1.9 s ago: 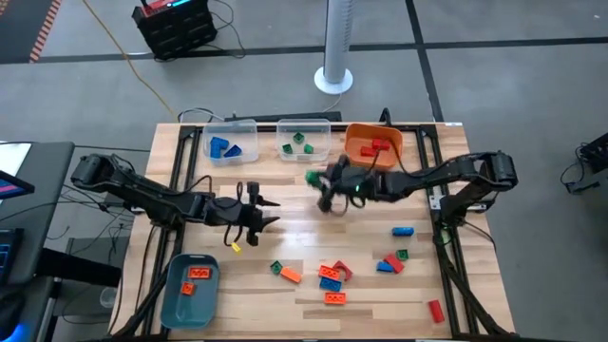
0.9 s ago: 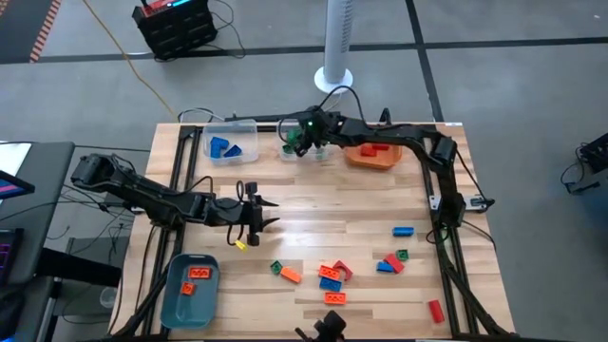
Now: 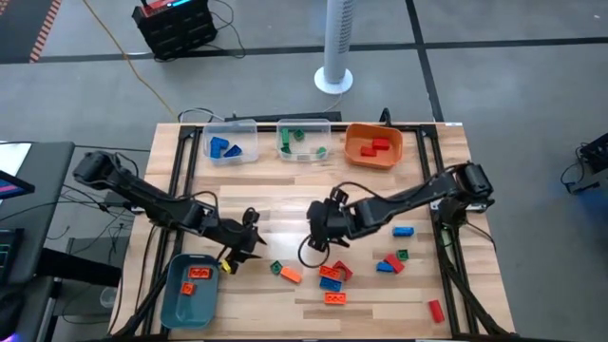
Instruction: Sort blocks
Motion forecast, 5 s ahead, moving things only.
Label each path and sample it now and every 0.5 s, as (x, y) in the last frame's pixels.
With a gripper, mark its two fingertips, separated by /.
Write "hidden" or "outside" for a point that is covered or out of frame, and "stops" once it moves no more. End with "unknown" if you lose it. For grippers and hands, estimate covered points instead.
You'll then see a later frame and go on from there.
robot's left gripper: (267, 245)/(262, 257) (276, 253)/(267, 267) (281, 262)/(270, 275) (281, 264)/(275, 272) (281, 242)/(277, 250) (297, 179)/(296, 187) (292, 131)/(294, 139) (291, 134)/(293, 141) (284, 137)/(287, 148) (295, 157)/(293, 172) (283, 238)/(274, 251)
robot's right gripper: (309, 222)/(315, 209) (311, 212)/(320, 200) (314, 215)/(323, 202) (314, 213)/(323, 201) (318, 212)/(328, 200) (336, 207)/(346, 196) (344, 202)/(354, 193) (340, 203)/(350, 194) (340, 203)/(350, 194) (341, 203)/(351, 194) (353, 203)/(364, 195)

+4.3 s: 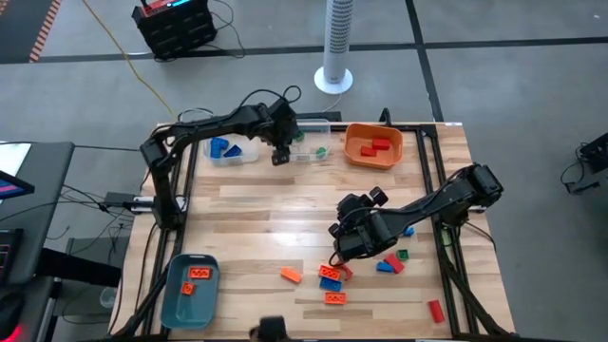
smooth orange block: (291, 276) (291, 276) (291, 276) (291, 276) (293, 276) (288, 272) (239, 276) hidden (196, 278) hidden (204, 270)
robot's left gripper: (287, 138)/(289, 152) (290, 211)/(283, 225) (290, 257)/(280, 272) (297, 271)/(288, 287) (300, 272)/(291, 287) (292, 267)/(290, 272) (244, 274)/(241, 279) (196, 265)/(196, 271) (194, 265)/(193, 278) (239, 255)/(235, 268) (281, 247)/(276, 259)
robot's right gripper: (341, 203)/(350, 194) (348, 203)/(357, 195) (354, 202)/(364, 195) (353, 202)/(363, 194) (352, 202)/(363, 194) (352, 202)/(363, 194) (352, 203)/(362, 195) (350, 200)/(361, 193) (345, 200)/(355, 193) (336, 204)/(345, 195) (341, 242)/(348, 231)

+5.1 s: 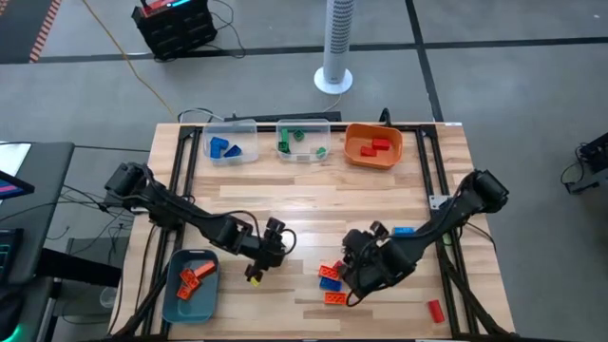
red arch block: (342, 271) hidden hidden hidden hidden hidden (371, 151) (377, 154) stops
orange studded brick: (329, 273) (329, 273) (329, 273) (325, 265) (316, 263) stops
robot's left gripper: (286, 247)/(281, 259) (285, 244)/(280, 254) (281, 230)/(277, 242) (276, 223)/(273, 235) stops
robot's right gripper: (341, 249)/(349, 238) (338, 269)/(347, 259) (342, 272)/(351, 263) (343, 265)/(348, 259) (354, 245)/(355, 243) (363, 188)/(364, 186) (371, 150)/(372, 148) (370, 151)/(376, 144) (370, 192)/(375, 181) (390, 238)/(394, 224) (404, 239)/(407, 226)

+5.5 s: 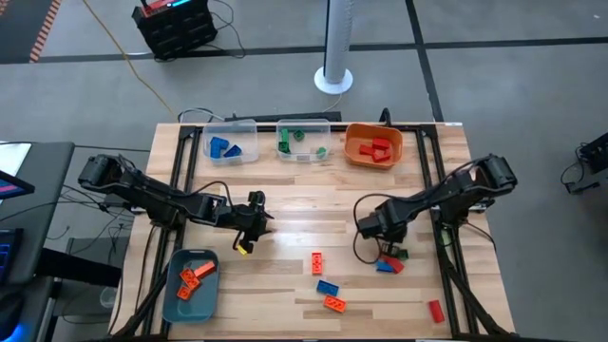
blue cylinder block: hidden hidden (309, 206) (303, 211) (303, 211) (303, 211) (297, 208) (274, 180) (247, 139) (239, 139) hidden
robot's left gripper: (275, 219)/(272, 231) (277, 225)/(274, 236) (287, 222)/(285, 235) (295, 217)/(292, 232) (306, 205)/(304, 222) (312, 207)/(311, 222) (311, 211)/(311, 217) (284, 183)/(284, 189) (239, 129)/(243, 134) (226, 143)/(230, 147) (228, 136)/(236, 144)
robot's right gripper: (394, 237)/(395, 232) (330, 219)/(332, 213) (299, 214)/(300, 208) (295, 217)/(296, 210) (295, 217)/(296, 210) (296, 217)/(296, 210) (296, 220)/(297, 207) (315, 209)/(321, 192) (327, 203)/(336, 190) stops

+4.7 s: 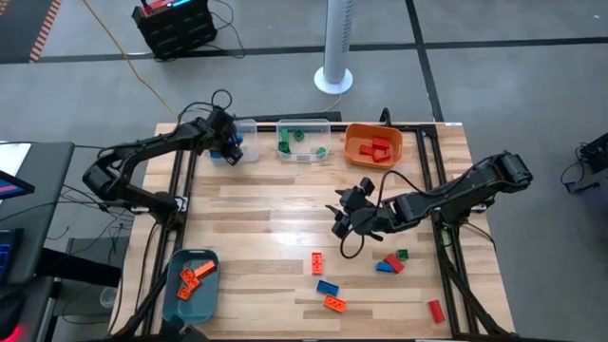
blue triangular block: (385, 267) (385, 267) (385, 267) hidden hidden hidden hidden (312, 226) (301, 223) (294, 220) (294, 219)
robot's left gripper: (225, 141)/(231, 147) (247, 148)/(252, 159) (272, 180)/(272, 193) (277, 193)/(275, 206) (273, 198)/(272, 211) (274, 198)/(272, 210) (276, 197)/(274, 210) (293, 209)/(290, 222) (301, 218)/(297, 233) (307, 214)/(303, 229) (306, 219)/(305, 224)
robot's right gripper: (326, 206)/(335, 192) (325, 213)/(334, 199) (346, 237)/(353, 224) (366, 262)/(372, 247) (384, 277)/(386, 260) (382, 274)/(383, 260) (377, 264)/(378, 259) (326, 233)/(329, 227) (296, 222)/(298, 217) (291, 222)/(293, 217) (290, 224)/(294, 213)

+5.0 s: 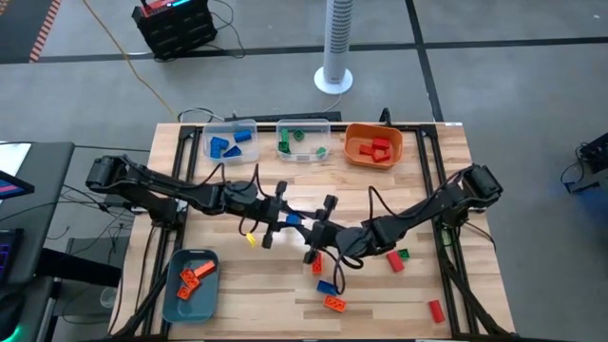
blue triangular block: (294, 219) (272, 180) (255, 162) (239, 144) (237, 141) (240, 142) stops
robot's left gripper: (306, 219)/(305, 224) (280, 180)/(280, 184) (237, 135)/(239, 137) (229, 139)/(235, 145) (246, 145)/(252, 155) (263, 176)/(264, 189) (264, 179)/(266, 192) (264, 179)/(265, 192) (263, 180)/(265, 192) (264, 179)/(265, 192) (267, 192)/(267, 205)
robot's right gripper: (290, 224)/(294, 213) (312, 216)/(321, 199) (323, 228)/(332, 213) (326, 231)/(335, 216) (342, 256)/(350, 243) (387, 261)/(400, 252) (396, 278)/(411, 271) (388, 269)/(401, 262) (384, 260)/(396, 254) (376, 247)/(381, 243) (362, 203)/(368, 198)

